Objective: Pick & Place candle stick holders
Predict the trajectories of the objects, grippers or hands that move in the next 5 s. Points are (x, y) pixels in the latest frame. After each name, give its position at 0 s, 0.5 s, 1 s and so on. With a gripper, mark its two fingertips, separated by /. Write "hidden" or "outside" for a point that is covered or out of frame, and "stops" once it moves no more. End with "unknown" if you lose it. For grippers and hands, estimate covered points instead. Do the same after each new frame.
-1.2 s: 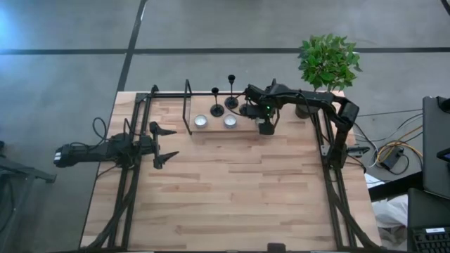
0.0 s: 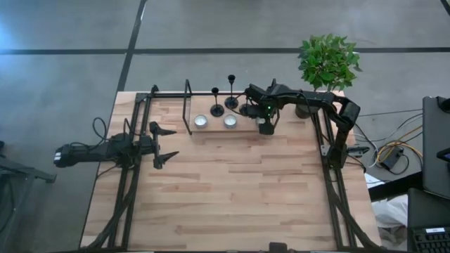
robot's right gripper: (261, 128)/(261, 116) (261, 128)/(261, 115) (261, 127)/(262, 113) (261, 125)/(261, 111) (261, 123)/(262, 109) (261, 122)/(262, 107) (257, 129)/(258, 115) (273, 126)/(274, 123) (288, 130)/(288, 130) (286, 136)/(286, 136) (284, 143)/(284, 143)

